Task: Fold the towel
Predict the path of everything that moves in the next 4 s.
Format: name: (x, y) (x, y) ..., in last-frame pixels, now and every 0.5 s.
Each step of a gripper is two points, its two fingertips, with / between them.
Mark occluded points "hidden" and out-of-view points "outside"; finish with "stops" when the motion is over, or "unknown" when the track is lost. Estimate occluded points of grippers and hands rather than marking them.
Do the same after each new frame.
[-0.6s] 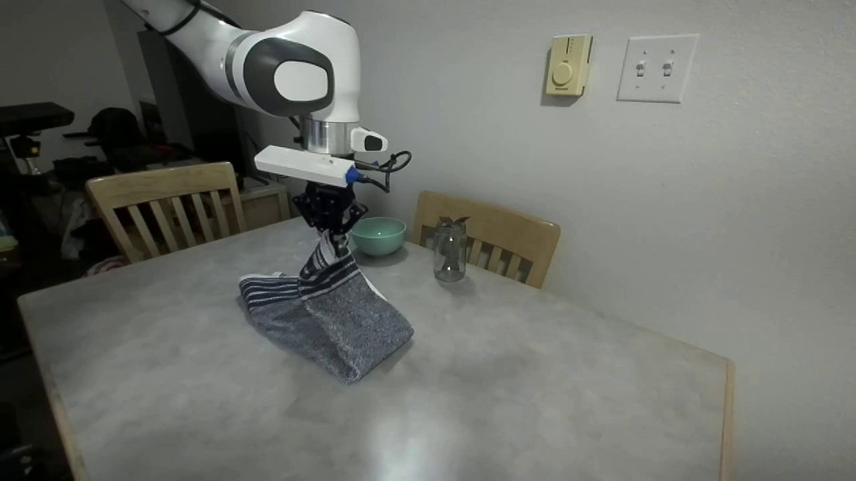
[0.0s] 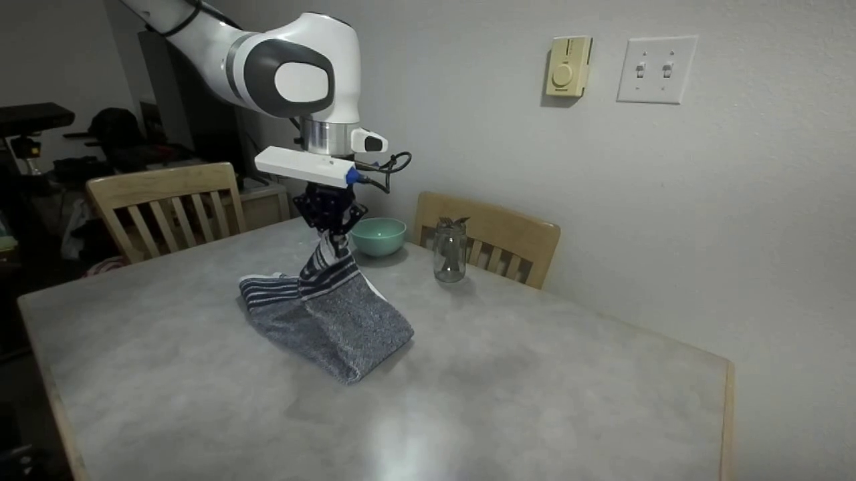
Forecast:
blue striped towel: (329, 314) (329, 313) (328, 312) (327, 310) (322, 304) (310, 299) (308, 308) stops
gripper: (334, 250)/(330, 250) (334, 250)/(330, 250) (330, 245)/(326, 244) (331, 245)/(326, 244) (321, 235)/(318, 235) (295, 219)/(292, 219) (305, 232)/(284, 231) (317, 219)/(276, 217) (326, 204)/(282, 202)

